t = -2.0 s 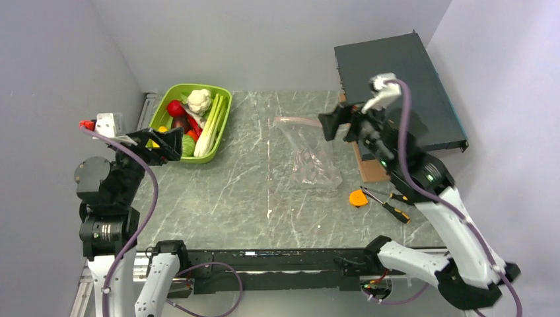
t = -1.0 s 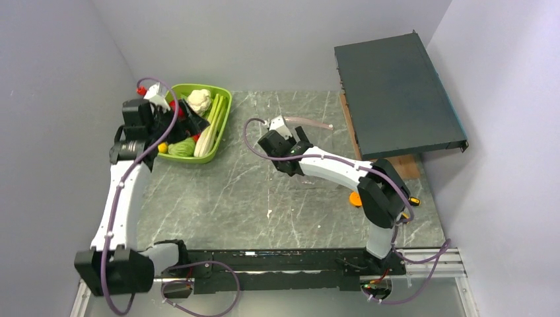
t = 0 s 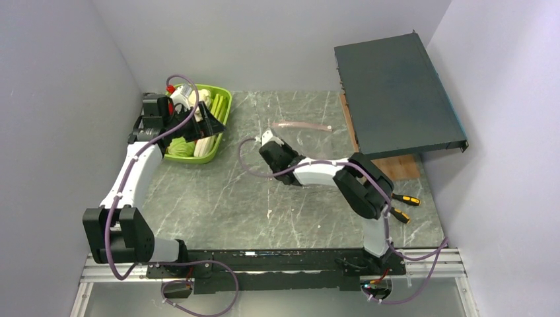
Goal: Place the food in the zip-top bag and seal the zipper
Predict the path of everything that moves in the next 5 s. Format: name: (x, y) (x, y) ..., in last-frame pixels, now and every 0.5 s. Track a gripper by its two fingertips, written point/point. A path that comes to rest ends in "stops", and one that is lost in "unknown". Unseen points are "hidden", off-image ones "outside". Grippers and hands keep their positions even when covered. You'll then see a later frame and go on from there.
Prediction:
clear zip-top bag: (306, 155) (278, 164) (270, 168) (269, 165) (269, 165) (267, 168) (266, 169) (267, 165) (265, 158) stops
robot's left gripper: (210, 133)/(226, 129) (222, 137)/(234, 133) (227, 141)/(236, 135) (235, 153)/(244, 144) (231, 151)/(241, 141) (229, 151)/(241, 141) (240, 152)/(246, 147) (246, 150)/(246, 150) (243, 136)/(243, 136) stops
robot's right gripper: (295, 152)/(295, 152) (281, 171)/(281, 171) (278, 171)/(278, 171) (278, 169)/(279, 169) (278, 169)/(278, 168) (276, 172)/(276, 172) (275, 173)/(275, 173) (274, 175)/(277, 171) (250, 175)/(271, 160) (251, 128)/(278, 132) (263, 129)/(278, 133)

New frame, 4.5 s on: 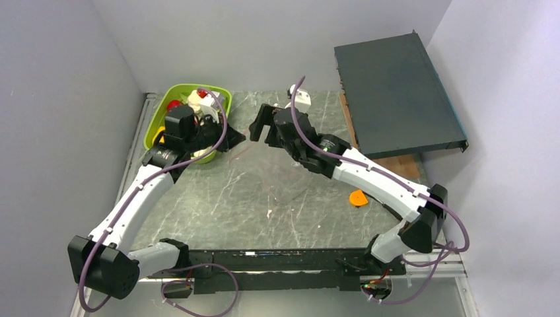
clear zip-top bag: (267, 158) (268, 157) (268, 156) (278, 156) (288, 156) (291, 156) (293, 156) (293, 156) (291, 156) (295, 153) (297, 152)
celery stalk: (210, 127) (210, 127) (210, 127) (210, 127) (210, 127) (210, 127) (210, 127) (210, 127) (210, 127) (200, 112) (176, 121)
robot's left gripper: (245, 137)/(245, 137) (246, 137)/(246, 137) (246, 137)/(246, 137) (233, 133)/(251, 141) (199, 132)/(220, 129) (202, 126)/(218, 123) (201, 133)/(217, 132) (197, 135)/(213, 134) (206, 137)/(209, 137) (198, 128)/(198, 128) (186, 136)/(186, 136)
robot's right gripper: (252, 126)/(278, 131) (263, 130)/(277, 133) (271, 133)/(272, 133) (290, 132)/(291, 132) (287, 140)/(287, 140) (287, 145)/(288, 145) (289, 147)/(289, 147) (289, 148)/(290, 148) (287, 149)/(287, 149) (290, 146)/(290, 145) (292, 145)/(293, 145)

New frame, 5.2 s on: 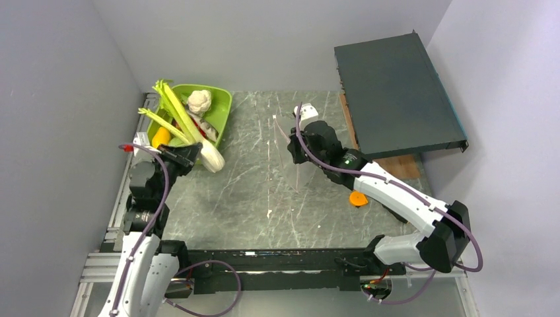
clear zip-top bag: (295, 152) (276, 154) (264, 155) (256, 156) (251, 155) (248, 155) (245, 156) (245, 158) (246, 159) (242, 153) (239, 146)
celery stalk: (184, 128) (209, 123) (226, 122) (224, 132) (221, 137) (217, 135) (218, 142) (221, 147) (225, 151) (220, 143) (214, 135)
robot's left gripper: (199, 144)/(199, 144) (227, 141)/(227, 141) (243, 148)/(243, 148) (239, 152)/(239, 153) (235, 158)/(235, 158) (230, 155)/(230, 155) (220, 148)/(236, 159) (208, 137)/(230, 147) (206, 129)/(230, 134) (226, 126)/(226, 126) (210, 128)/(210, 128)
robot's right gripper: (289, 147)/(289, 146) (264, 141)/(264, 141) (252, 145)/(252, 145) (247, 145)/(248, 146) (244, 145)/(244, 145) (240, 146)/(240, 146) (233, 142)/(233, 142) (231, 144)/(231, 144) (233, 146)/(233, 146) (230, 141)/(231, 142) (227, 131)/(227, 132)

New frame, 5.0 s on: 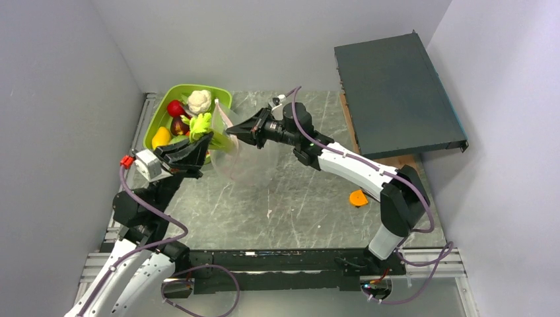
clear zip-top bag: (239, 145) (235, 141) (228, 137) (229, 146) (239, 152) (249, 140) (268, 138) (284, 139) (296, 142) (292, 153) (291, 157)
celery stalk: (213, 136) (218, 152) (224, 158) (228, 168) (239, 169) (251, 156) (273, 158) (291, 159) (304, 160) (301, 171) (299, 175)
robot's left gripper: (211, 130)/(211, 130) (213, 149)/(213, 149) (209, 154)/(227, 159) (190, 152)/(208, 150) (217, 154)/(222, 154) (245, 122)/(245, 122) (254, 137)/(254, 137) (261, 134)/(261, 134) (277, 136)/(277, 136) (248, 170)/(257, 170) (246, 177)/(254, 174)
robot's right gripper: (227, 131)/(227, 132) (224, 119)/(224, 120) (226, 121)/(227, 121) (232, 130)/(233, 130) (236, 133)/(237, 133) (265, 117)/(265, 117) (281, 123)/(281, 123) (295, 116)/(296, 116) (310, 119)/(310, 119) (283, 138)/(284, 138) (281, 134)/(282, 134)

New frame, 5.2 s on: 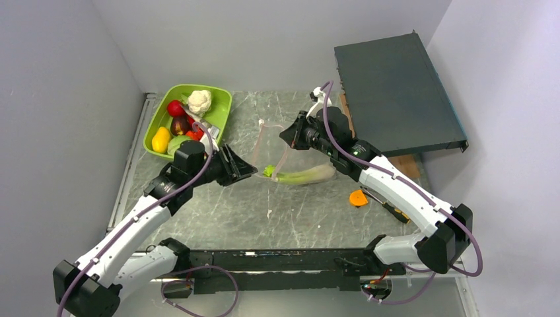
clear zip-top bag: (291, 157) (291, 156) (291, 154) (289, 153) (289, 154) (292, 158) (291, 161) (290, 165) (295, 172) (300, 171) (303, 170)
celery stalk: (299, 175) (299, 174) (299, 172) (297, 169) (297, 169) (300, 172) (298, 176) (298, 180) (305, 181) (308, 179) (311, 177)
robot's left gripper: (250, 173)/(256, 170) (256, 178)/(260, 175) (262, 179)/(264, 177) (262, 176)/(266, 174) (268, 172)/(268, 172) (268, 169)/(268, 169) (254, 174)/(260, 175) (268, 175)/(269, 176) (266, 198)/(268, 198) (281, 193)/(283, 194) (281, 195)/(292, 196)
robot's right gripper: (281, 134)/(282, 134) (282, 134)/(282, 134) (281, 135)/(281, 135) (281, 134)/(282, 134) (279, 136)/(280, 136) (278, 149)/(279, 149) (277, 149)/(278, 149) (278, 155)/(279, 154) (279, 182)/(279, 182) stops

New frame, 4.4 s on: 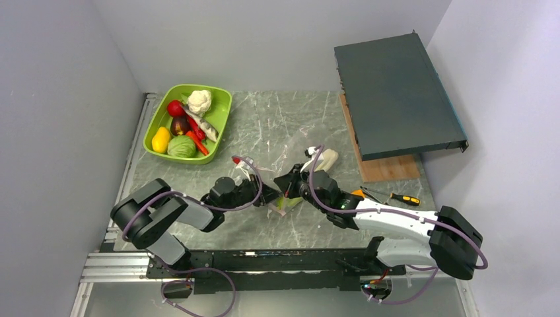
clear zip-top bag: (299, 171) (303, 170) (307, 169) (310, 169) (310, 173) (302, 181) (282, 175) (282, 180) (286, 180) stops
celery stalk: (308, 180) (310, 177) (313, 175) (315, 173) (314, 179) (308, 195) (283, 183) (287, 191) (292, 189) stops
robot's left gripper: (280, 193)/(282, 193) (280, 195)/(290, 196) (278, 189)/(292, 191) (286, 187)/(296, 190) (288, 196)/(288, 196) (282, 196)/(282, 196) (262, 190)/(262, 190) (251, 196)/(268, 201) (264, 198)/(270, 201) (270, 201)/(277, 204) (272, 200)/(282, 205)
robot's right gripper: (275, 179)/(275, 179) (276, 178)/(276, 178) (281, 184)/(281, 184) (291, 193)/(291, 193) (296, 185)/(296, 185) (283, 172)/(283, 172) (278, 178)/(278, 178) (274, 187)/(274, 187) (274, 182)/(274, 182) stops

